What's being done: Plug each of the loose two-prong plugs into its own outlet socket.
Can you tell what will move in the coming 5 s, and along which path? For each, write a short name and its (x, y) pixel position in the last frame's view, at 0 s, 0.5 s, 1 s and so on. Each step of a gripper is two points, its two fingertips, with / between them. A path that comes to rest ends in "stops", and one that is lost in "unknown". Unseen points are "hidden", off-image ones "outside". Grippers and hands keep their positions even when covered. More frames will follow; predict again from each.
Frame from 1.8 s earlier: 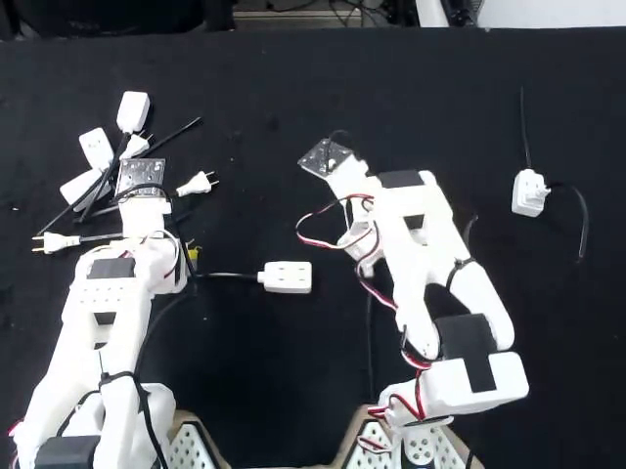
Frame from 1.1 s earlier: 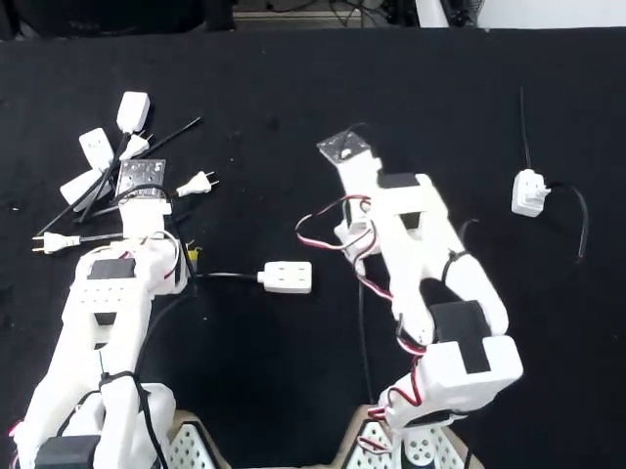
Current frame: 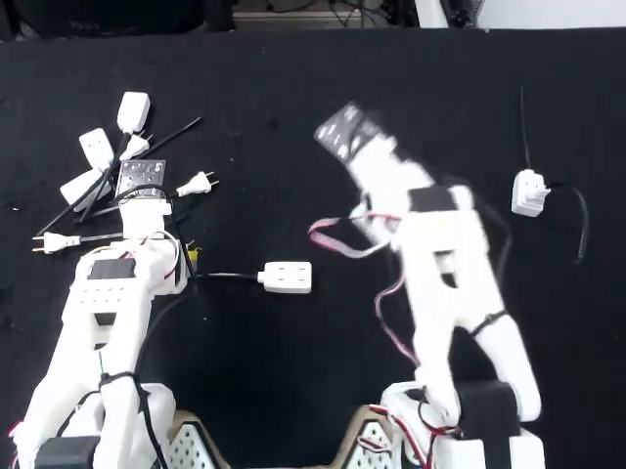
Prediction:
right gripper: (368, 231)/(381, 220) (373, 262)/(381, 248) (367, 280)/(376, 267) (364, 283)/(378, 272) (371, 278)/(385, 268) (368, 286)/(381, 276) (368, 285)/(381, 275) (361, 281)/(375, 271) (353, 278)/(368, 269) (351, 285)/(367, 276) (356, 296)/(371, 286)

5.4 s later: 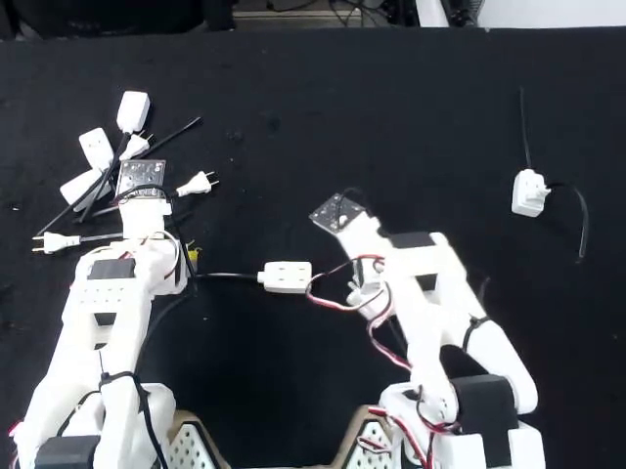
left gripper: (168, 250)/(197, 249) (168, 250)/(197, 249) (168, 250)/(197, 249) (168, 250)/(197, 249) (168, 250)/(197, 249) (168, 250)/(197, 249) (168, 250)/(197, 249) (168, 250)/(197, 249) (180, 245)/(210, 246) (199, 239)/(232, 244) (217, 234)/(255, 244)
right gripper: (360, 298)/(375, 288) (361, 294)/(376, 284) (361, 292)/(376, 281) (358, 293)/(372, 284) (355, 290)/(370, 280) (353, 288)/(368, 278) (353, 288)/(368, 278) (352, 282)/(367, 273) (326, 280)/(341, 269) (293, 280)/(307, 268) (266, 280)/(279, 268)

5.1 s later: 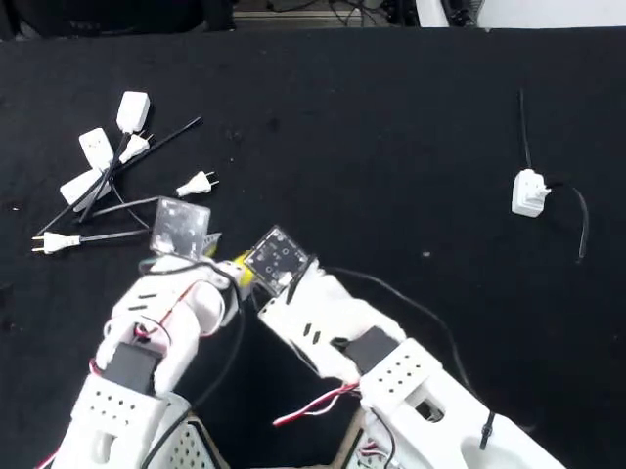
white two-prong plug with black cord: hidden hidden (258, 281) (272, 270) (290, 259) hidden (366, 267) (366, 268) hidden hidden hidden
left gripper: (221, 234)/(259, 244) (203, 234)/(246, 240) (202, 231)/(246, 236) (193, 231)/(236, 235) (188, 235)/(231, 239) (188, 241)/(231, 245) (188, 241)/(231, 245) (188, 241)/(231, 245) (188, 234)/(231, 238) (197, 231)/(239, 237) (206, 234)/(247, 244)
right gripper: (260, 280)/(274, 268) (252, 279)/(266, 267) (255, 289)/(270, 276) (269, 278)/(283, 265) (286, 267)/(301, 255) (329, 254)/(345, 247) (356, 265)/(373, 259) (356, 266)/(373, 260) (293, 282)/(307, 270) (255, 291)/(267, 277) (247, 293)/(259, 280)

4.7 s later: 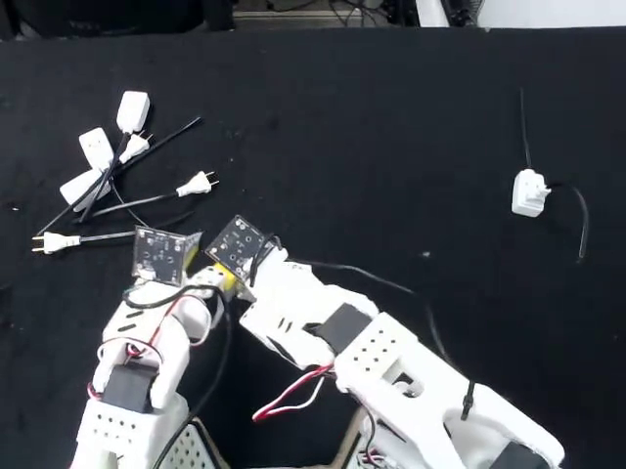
left gripper: (202, 232)/(245, 239) (208, 235)/(249, 247) (207, 232)/(249, 243) (204, 229)/(247, 239) (204, 229)/(247, 239) (204, 229)/(247, 239) (202, 230)/(245, 239) (197, 230)/(239, 239) (184, 234)/(227, 239) (176, 240)/(215, 243) (189, 246)/(221, 250)
right gripper: (246, 292)/(258, 278) (247, 294)/(260, 280) (245, 288)/(257, 275) (243, 281)/(256, 268) (243, 280)/(256, 267) (243, 278)/(256, 265) (245, 273)/(259, 259) (254, 261)/(268, 248) (275, 261)/(290, 250) (293, 278)/(308, 268) (293, 286)/(308, 275)

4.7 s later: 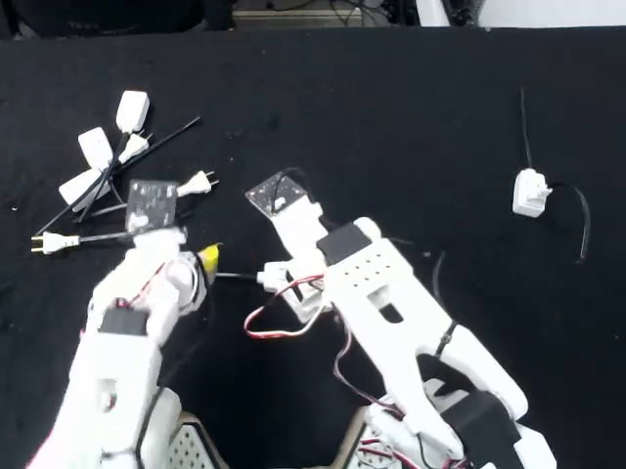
white outlet socket with black cord: (286, 278) (286, 278) (286, 279) (289, 283) (291, 287) (291, 287) (290, 286) (290, 284) (290, 284) (286, 287) (284, 290)
white two-prong plug with black cord: hidden hidden hidden hidden (311, 261) (310, 271) (309, 269) (309, 266) (306, 263) (301, 268) (300, 275)
left gripper: (183, 241)/(217, 245) (195, 251)/(224, 254) (208, 261)/(233, 265) (227, 275)/(246, 281) (244, 287)/(258, 295) stops
right gripper: (293, 281)/(308, 271) (293, 290)/(307, 279) (294, 292)/(308, 281) (299, 278)/(313, 268) (303, 265)/(318, 257) (302, 275)/(317, 266) (301, 274)/(316, 265) (301, 271)/(315, 262) (299, 268)/(313, 259) (293, 273)/(307, 263) (293, 280)/(306, 269)

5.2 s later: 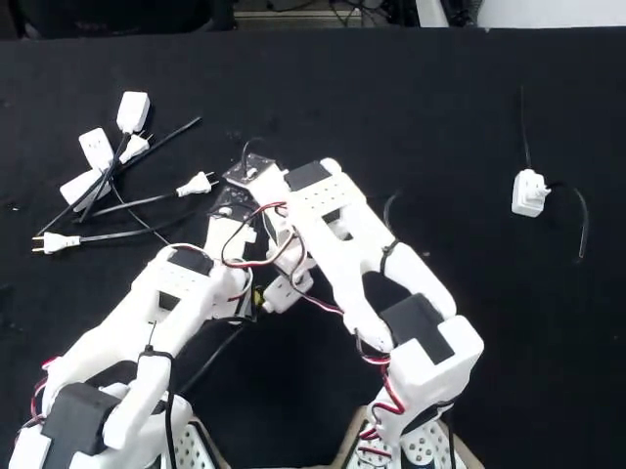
white outlet socket with black cord: (285, 291) (282, 286) (282, 285) (282, 285) (275, 290) (308, 266) (399, 222) (467, 194) (480, 188) stops
white two-prong plug with black cord: (300, 278) (295, 276) (290, 275) (290, 273) hidden hidden hidden hidden hidden hidden (463, 191)
left gripper: (244, 287)/(258, 295) (207, 272)/(231, 276) (171, 253)/(199, 248) (146, 272)/(172, 267) (99, 268)/(129, 254) (99, 268)/(129, 254) (103, 268)/(133, 255) stops
right gripper: (293, 282)/(307, 272) (289, 280)/(302, 270) (283, 279)/(296, 269) (284, 278)/(295, 266) (277, 292)/(280, 276) (307, 269)/(315, 255) (396, 219)/(411, 214) (462, 186)/(479, 188) (474, 179)/(491, 183) (475, 172)/(500, 178) (496, 139)/(527, 148)

